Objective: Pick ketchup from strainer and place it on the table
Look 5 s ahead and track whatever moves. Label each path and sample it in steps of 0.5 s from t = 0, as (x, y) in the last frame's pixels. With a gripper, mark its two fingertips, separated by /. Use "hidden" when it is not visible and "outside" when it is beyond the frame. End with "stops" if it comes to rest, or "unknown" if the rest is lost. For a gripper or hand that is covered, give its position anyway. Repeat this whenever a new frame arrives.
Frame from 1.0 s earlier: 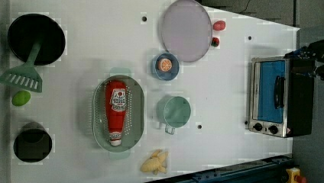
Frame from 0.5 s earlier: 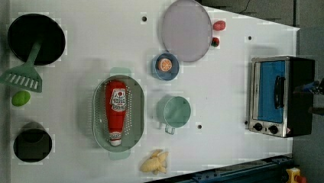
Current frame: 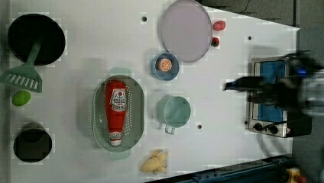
red ketchup bottle: (116, 110) (116, 110) (116, 110) (117, 110) (120, 110) (120, 108) (142, 108) (180, 89) (223, 73) (240, 82) (222, 94)
robot gripper: (224, 86)/(243, 94) (153, 112)/(164, 114) (121, 114)/(130, 118) (114, 117)/(125, 119) (110, 112)/(124, 112) (112, 110)/(124, 111) (132, 110)/(144, 112) (172, 88)/(184, 93) (218, 69)/(230, 79) (238, 75)/(248, 88) (220, 89)/(230, 100)

